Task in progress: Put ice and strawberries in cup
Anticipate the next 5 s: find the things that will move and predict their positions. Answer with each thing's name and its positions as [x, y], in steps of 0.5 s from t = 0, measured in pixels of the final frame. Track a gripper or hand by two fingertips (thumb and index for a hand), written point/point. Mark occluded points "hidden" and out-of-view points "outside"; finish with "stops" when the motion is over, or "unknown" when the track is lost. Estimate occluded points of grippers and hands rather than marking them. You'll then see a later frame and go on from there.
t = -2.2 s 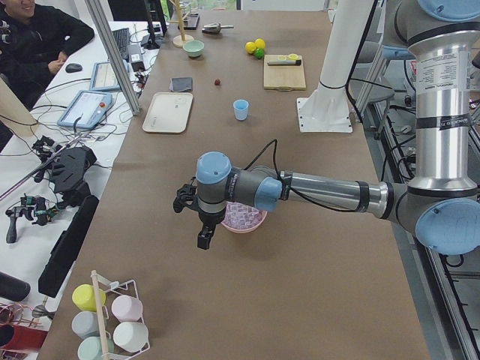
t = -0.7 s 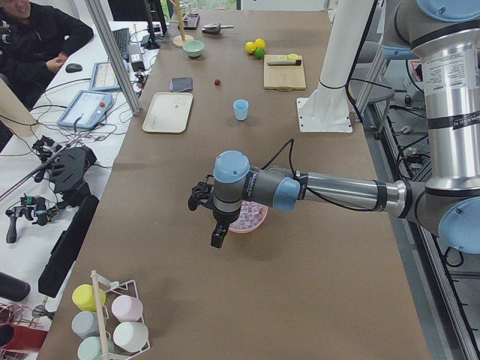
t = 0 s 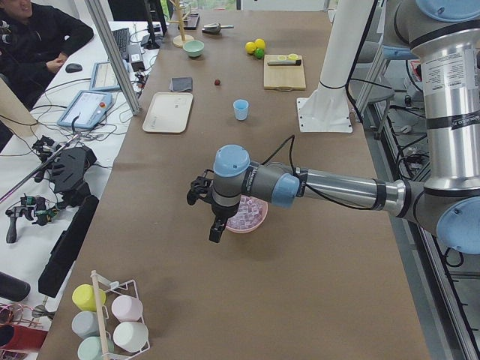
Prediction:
clear ice cube: hidden [239, 201] [239, 201] [239, 201] [239, 201] [239, 201] [239, 201] [237, 198] [236, 193] [235, 159] [234, 119]
hand on the left: [58, 59]/[61, 62] [57, 60]/[61, 63] [54, 60]/[59, 62] [45, 51]/[48, 54] [25, 28]/[28, 29] [11, 7]/[13, 4] [11, 7]/[14, 4] [15, 10]/[17, 6] [19, 13]/[20, 9] [14, 13]/[13, 9] [7, 13]/[4, 10]
hand on the right: [58, 56]/[59, 61] [58, 57]/[59, 61] [54, 55]/[54, 60] [46, 46]/[47, 51] [30, 25]/[30, 26] [17, 7]/[16, 3] [18, 6]/[17, 2] [20, 7]/[19, 3] [23, 9]/[21, 5] stops
robot's left gripper: [217, 241]/[227, 219] [217, 218]/[226, 198] [226, 205]/[234, 188] [234, 202]/[240, 189] [238, 202]/[243, 191] [239, 203]/[244, 193] [240, 203]/[244, 196] [242, 199]/[244, 194] [236, 187]/[239, 182] [226, 149]/[227, 144] [236, 114]/[237, 110]

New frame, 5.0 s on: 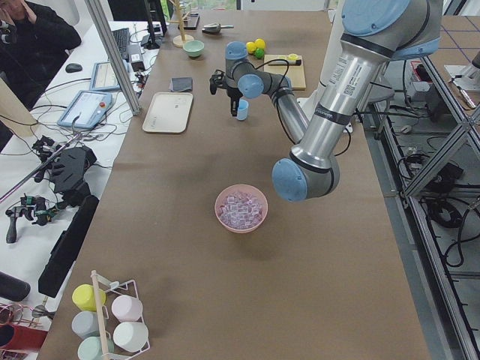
clear ice cube: [234, 116] [242, 104] hidden hidden hidden hidden hidden hidden hidden hidden hidden
hand on the left: [6, 13]/[3, 10] [40, 43]/[44, 46] outside outside outside outside outside outside outside outside outside
hand on the right: [25, 11]/[22, 2] [26, 15]/[24, 4] [26, 18]/[24, 5] [26, 20]/[24, 7] [28, 13]/[22, 1] stops
robot's left gripper: [237, 112]/[238, 108] [243, 103]/[243, 99] [241, 106]/[241, 101] [236, 110]/[237, 99] [217, 136]/[223, 125] [212, 178]/[218, 163] [221, 211]/[223, 194] [221, 217]/[222, 199] [225, 215]/[225, 198] [230, 220]/[231, 201] [232, 219]/[232, 204]

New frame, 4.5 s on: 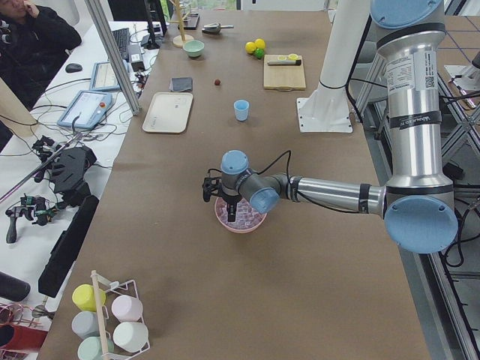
clear ice cube: [233, 220] [233, 220] [231, 215] [230, 205] [228, 196] [212, 155] [224, 123] [237, 105] [240, 103] hidden hidden
robot's left gripper: [230, 220]/[231, 201] [232, 219]/[232, 204] [232, 218]/[233, 207] [232, 214]/[232, 204] [230, 199]/[230, 188] [211, 159]/[212, 149] [223, 120]/[223, 112] [236, 103]/[235, 96] [241, 105]/[240, 99] [244, 105]/[242, 93] [228, 108]/[228, 95]
robot's right gripper: [255, 4]/outside [256, 4]/outside [257, 3]/outside [257, 3]/outside [257, 3]/outside [257, 3]/outside [257, 4]/outside [257, 4]/outside [258, 4]/outside [257, 4]/outside [242, 9]/[240, 5]

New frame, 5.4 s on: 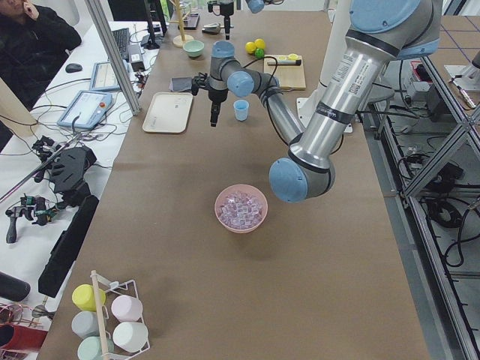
robot's left gripper: [214, 126]/[217, 112] [206, 141]/[210, 127] [205, 140]/[209, 126] [205, 140]/[209, 125] [205, 140]/[209, 126] [205, 140]/[209, 125] [198, 145]/[203, 131] [191, 156]/[198, 141] [192, 158]/[198, 142] [192, 159]/[199, 143] [189, 163]/[196, 147]
robot's right gripper: [229, 38]/[229, 32] [222, 67]/[222, 60] [222, 81]/[221, 74] [220, 83]/[219, 76] [219, 83]/[219, 78] [216, 82]/[216, 79] [218, 80]/[218, 78] [235, 93]/[236, 90] [244, 101]/[244, 98] [245, 104]/[246, 97] [235, 79]/[235, 72]

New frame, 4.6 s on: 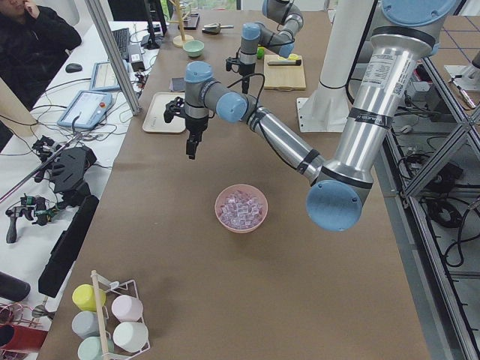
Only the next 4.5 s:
robot's left gripper: [192, 159]/[199, 143] [186, 170]/[194, 153] [186, 214]/[199, 194] [198, 246]/[209, 222] [196, 250]/[208, 226] [196, 252]/[208, 228] stops
robot's right gripper: [245, 102]/[245, 94] [230, 67]/[230, 61] [228, 29]/[226, 23] [240, 7]/[237, 0] [243, 3]/outside stops

